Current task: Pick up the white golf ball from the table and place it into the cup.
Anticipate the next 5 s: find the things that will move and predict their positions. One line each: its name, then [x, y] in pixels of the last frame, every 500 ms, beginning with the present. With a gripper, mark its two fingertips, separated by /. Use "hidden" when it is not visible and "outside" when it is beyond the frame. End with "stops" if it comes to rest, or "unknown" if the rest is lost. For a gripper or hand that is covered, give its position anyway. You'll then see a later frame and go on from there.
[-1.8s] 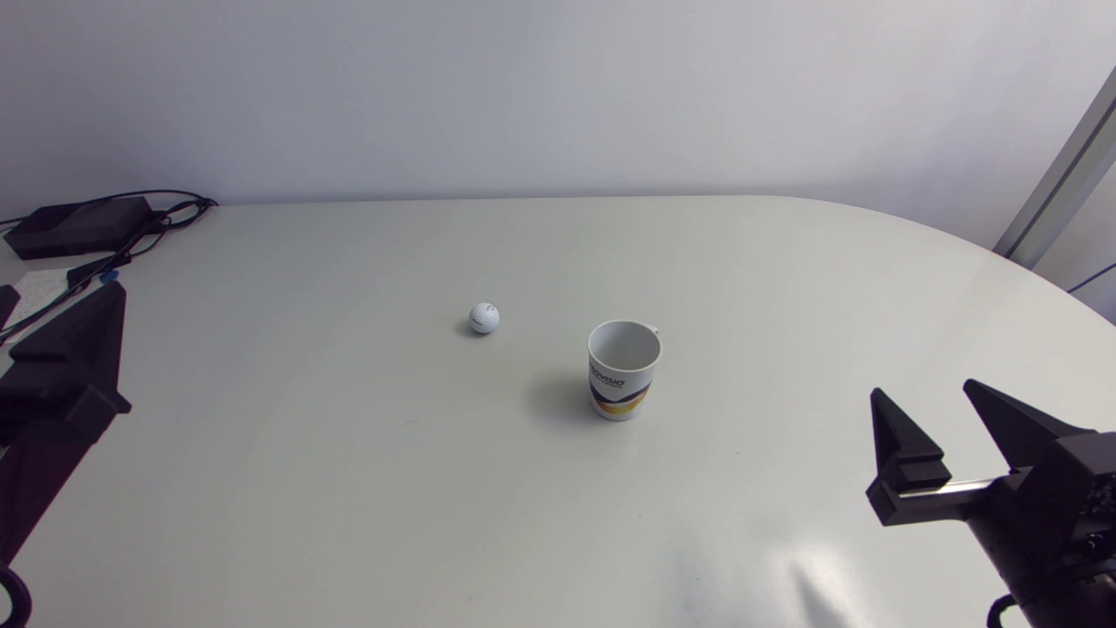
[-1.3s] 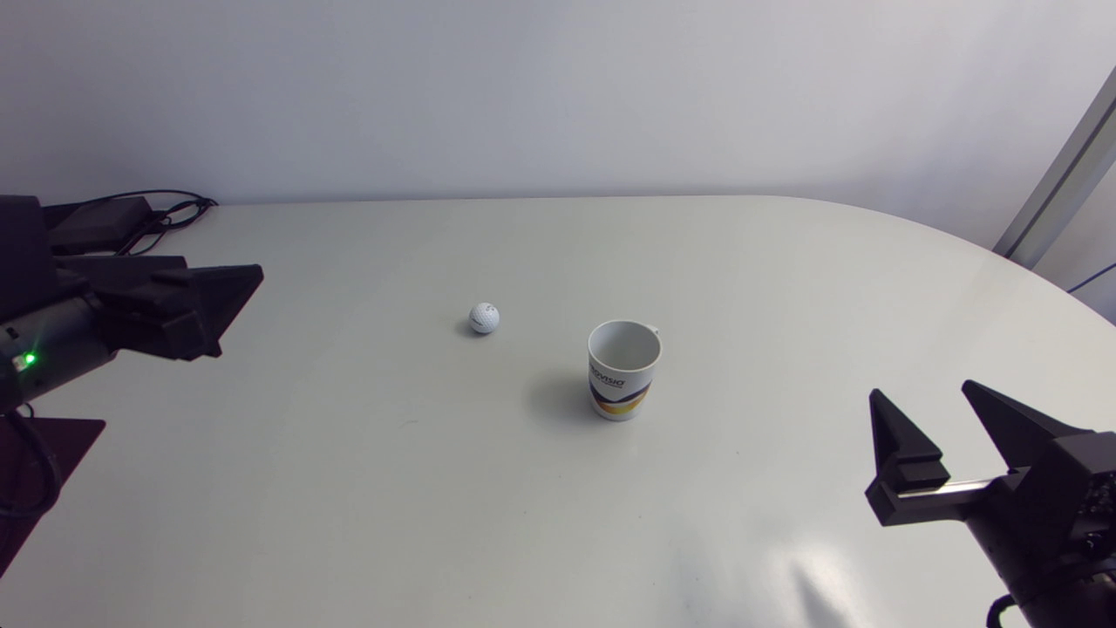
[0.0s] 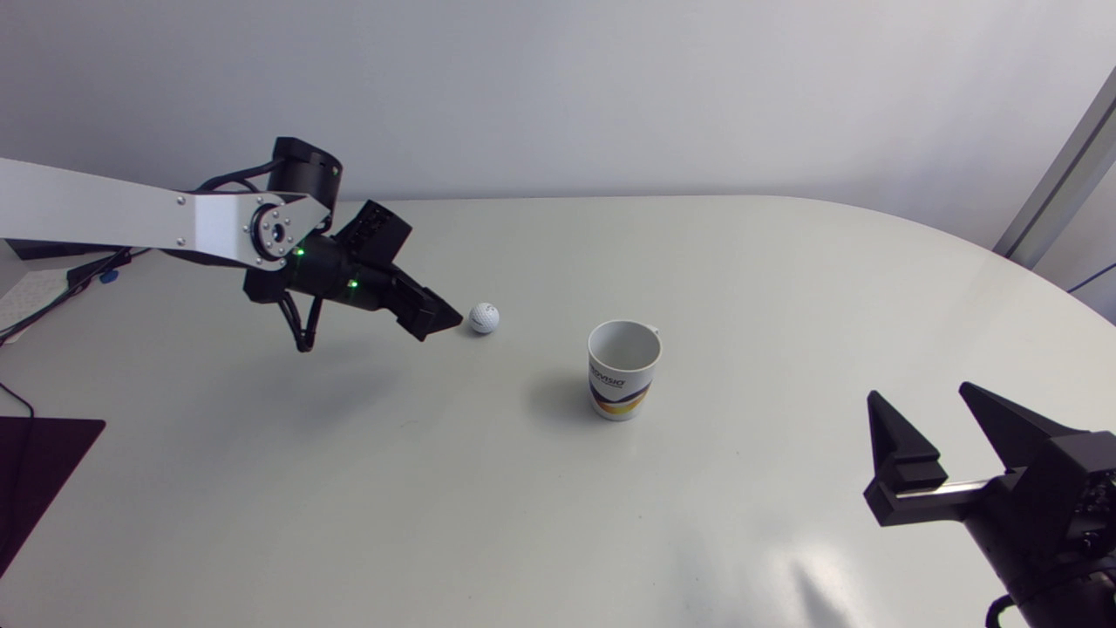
robot's left gripper: [425, 298]/[463, 329] [449, 296]/[488, 329] [465, 294]/[504, 326] [466, 295]/[505, 326] [465, 308]/[504, 337] [466, 306]/[505, 336] [467, 316]/[504, 344] [470, 318]/[502, 342] stops

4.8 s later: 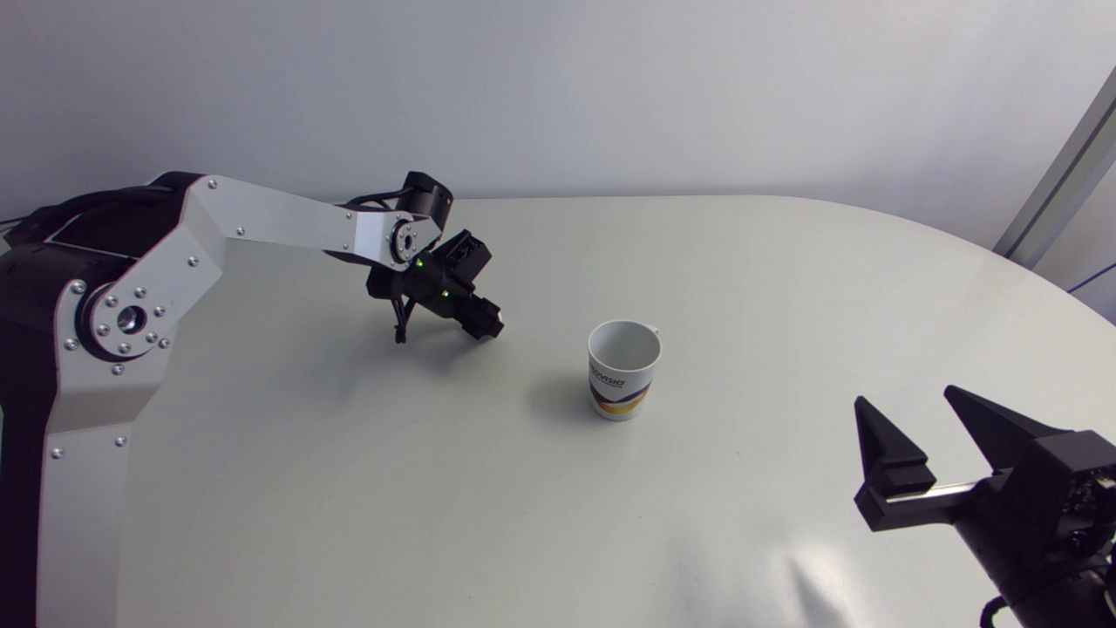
white golf ball: [490, 323] [474, 276] [524, 276] [590, 306] [625, 321] [629, 332] [631, 338] hidden [619, 375] stops
robot's left gripper: [479, 321]/[498, 335] [454, 278]/[476, 293] [518, 296]/[539, 318] [582, 307]/[602, 331] [618, 321]/[638, 345] [627, 337]/[646, 360] [623, 342]/[642, 366] [618, 331]/[651, 372] [591, 295]/[632, 341] [430, 238]/[484, 274] [285, 256]/[363, 283]

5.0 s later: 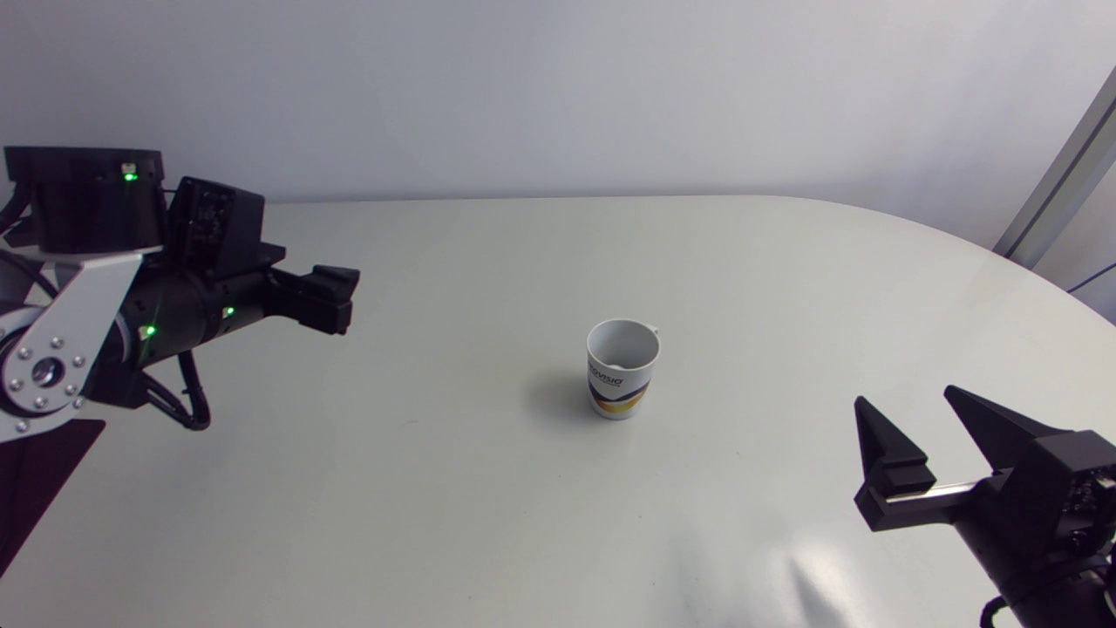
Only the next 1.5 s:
robot's left gripper: [285, 256]/[363, 283] [192, 302]/[281, 320] [162, 329]/[258, 346] [164, 358]/[260, 375]

